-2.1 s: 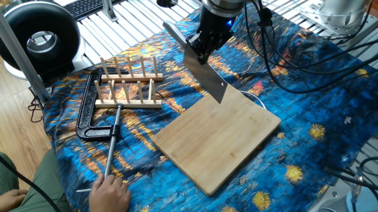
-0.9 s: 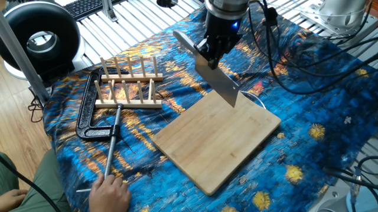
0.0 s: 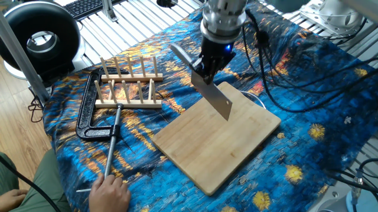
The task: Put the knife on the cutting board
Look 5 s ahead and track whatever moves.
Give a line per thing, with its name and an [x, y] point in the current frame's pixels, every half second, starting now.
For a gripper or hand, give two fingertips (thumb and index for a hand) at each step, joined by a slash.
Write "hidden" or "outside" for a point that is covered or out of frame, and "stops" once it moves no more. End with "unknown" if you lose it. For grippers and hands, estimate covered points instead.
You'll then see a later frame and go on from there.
steel cleaver knife: [206, 86] [206, 92] [205, 95] [204, 96] [203, 97] [203, 97] [202, 95] [200, 95] [197, 97] [193, 94] [193, 94]
gripper: [207, 82]/[207, 82] [206, 89]/[207, 89] [207, 93]/[207, 93] [206, 95]/[207, 94] [205, 96]/[206, 96] [205, 96]/[205, 96] [204, 95]/[205, 95] [199, 96]/[203, 94] [194, 97]/[201, 94] [193, 97]/[199, 95] [197, 95]/[202, 92]

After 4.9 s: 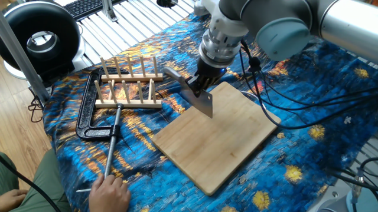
steel cleaver knife: [193, 94] [193, 94] [193, 94] [193, 94] [193, 94] [196, 94] [201, 96] [204, 97] stops
human hand on the right: [101, 175]/[111, 175] [101, 175]/[111, 175] [101, 175]/[111, 175] [101, 175]/[111, 175] [101, 175]/[111, 175] [101, 174]/[111, 175] [101, 174]/[112, 174] [101, 174]/[111, 174] [98, 174]/[109, 174] [90, 173]/[100, 173] [90, 172]/[100, 173]
gripper: [195, 96]/[202, 93] [199, 94]/[203, 92] [196, 95]/[202, 93] [193, 95]/[200, 92] [192, 95]/[200, 92] [195, 94]/[203, 90] [202, 91]/[210, 86] [204, 89]/[212, 84] [204, 89]/[212, 84] [205, 85]/[214, 81] [206, 72]/[215, 68]

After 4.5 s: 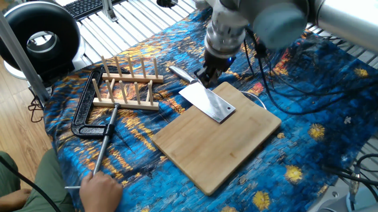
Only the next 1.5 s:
gripper: [205, 86]/[213, 81] [207, 73]/[215, 69] [201, 67]/[208, 64] [202, 67]/[208, 65]

